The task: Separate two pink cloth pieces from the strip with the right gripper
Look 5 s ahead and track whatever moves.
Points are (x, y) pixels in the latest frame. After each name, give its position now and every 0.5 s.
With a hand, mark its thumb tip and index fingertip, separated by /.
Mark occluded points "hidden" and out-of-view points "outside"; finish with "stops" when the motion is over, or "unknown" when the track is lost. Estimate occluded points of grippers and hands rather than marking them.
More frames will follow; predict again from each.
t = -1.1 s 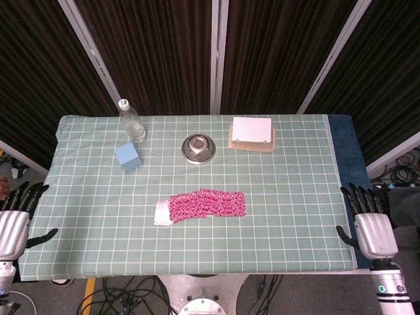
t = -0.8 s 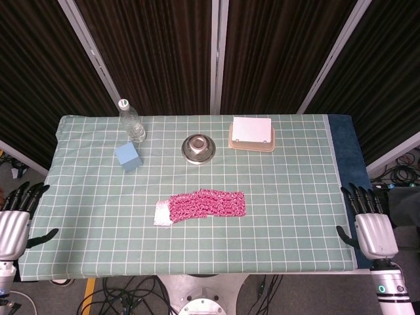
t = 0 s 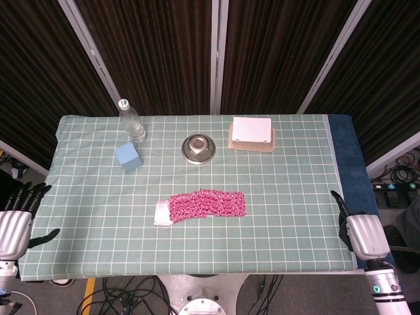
pink patterned piece: (237, 203) (237, 203) (237, 203) (237, 203) (243, 203) (255, 201) (255, 201) (257, 200) (273, 199) (282, 199) (282, 199)
left robot hand: (60, 230)/(51, 186) (57, 230)/(48, 186) (51, 230)/(40, 187) (46, 233)/(35, 189) (45, 233)/(34, 190) (49, 233)/(39, 190) (51, 232)/(42, 188) (47, 233)/(38, 189) (47, 234)/(37, 190) (49, 233)/(39, 190) (43, 234)/(31, 190)
right robot hand: (341, 230)/(331, 191) (311, 232)/(297, 199) (276, 226)/(260, 201) (257, 225)/(243, 203) (262, 226)/(249, 205) (284, 225)/(272, 203) (281, 222)/(268, 199) (271, 222)/(259, 202) (284, 222)/(273, 201) (283, 219)/(270, 196) (256, 222)/(244, 201)

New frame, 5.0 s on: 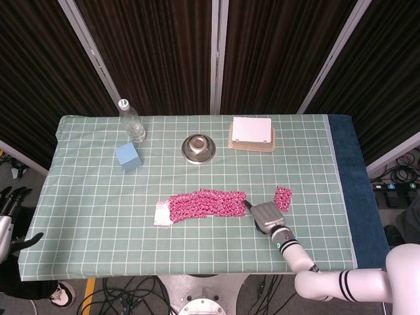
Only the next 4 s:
pink patterned piece: (238, 203) (238, 204) (245, 206) (253, 209) (253, 209) (262, 215) (277, 225) (282, 230) (282, 230)
right robot hand: (256, 222)/(244, 201) (253, 221)/(241, 201) (264, 227)/(253, 207) (272, 230)/(260, 209) (268, 226)/(256, 205) (276, 232)/(265, 211) (293, 243)/(281, 222) (304, 241)/(290, 215) (310, 227)/(295, 194)

